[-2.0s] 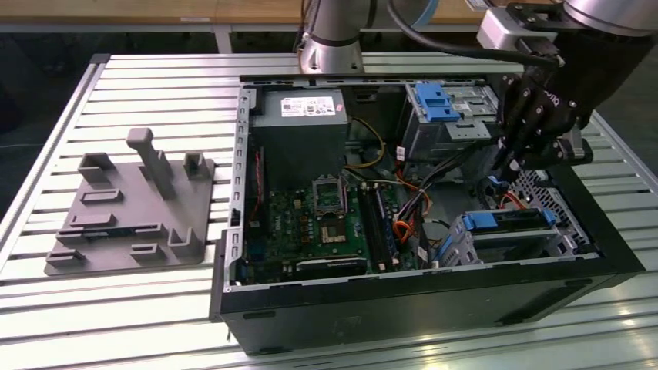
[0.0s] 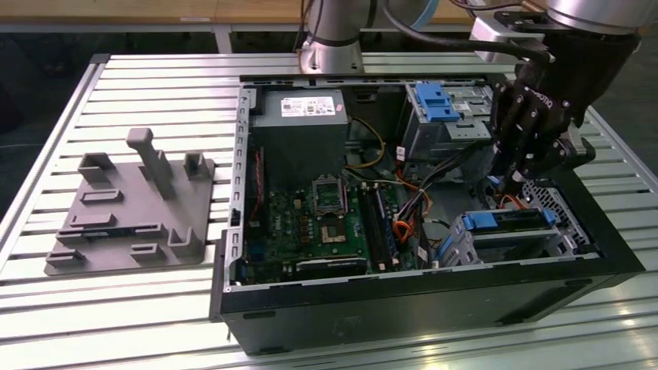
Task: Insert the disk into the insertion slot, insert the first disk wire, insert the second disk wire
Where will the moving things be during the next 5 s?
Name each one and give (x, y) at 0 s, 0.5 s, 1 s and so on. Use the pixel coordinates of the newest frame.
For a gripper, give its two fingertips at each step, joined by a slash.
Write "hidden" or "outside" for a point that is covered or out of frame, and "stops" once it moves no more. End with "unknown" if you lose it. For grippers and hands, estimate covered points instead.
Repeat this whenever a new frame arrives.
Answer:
gripper: (495, 177)/(505, 192) (495, 179)/(506, 194) (495, 181)/(506, 196) (494, 182)/(505, 197) (493, 180)/(503, 194) (493, 180)/(504, 194) (494, 181)/(504, 195) (496, 184)/(503, 194) (496, 185)/(503, 194) (498, 189)/(501, 192) (499, 190)/(501, 193)

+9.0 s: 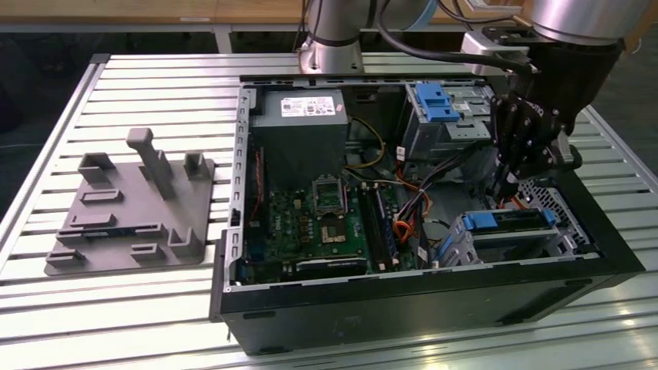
blue SATA cable: (497, 189) (497, 189) (497, 190) (497, 190) (497, 190) (500, 191) (504, 193) (507, 194) stops
gripper: (498, 188)/(503, 195) (499, 191)/(501, 194) (499, 192)/(501, 194) (499, 192)/(500, 194) (498, 192)/(500, 195) (504, 192)/(506, 195) (511, 197)/(512, 199) (512, 200)/(513, 202) stops

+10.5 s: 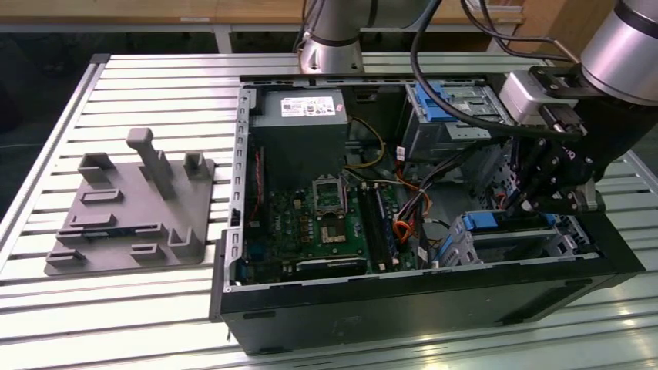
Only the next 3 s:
gripper: (512, 212)/(513, 215) (510, 214)/(512, 216) (508, 210)/(513, 220) (513, 199)/(522, 216) (522, 187)/(532, 204) (528, 184)/(534, 193) (531, 187)/(531, 188)

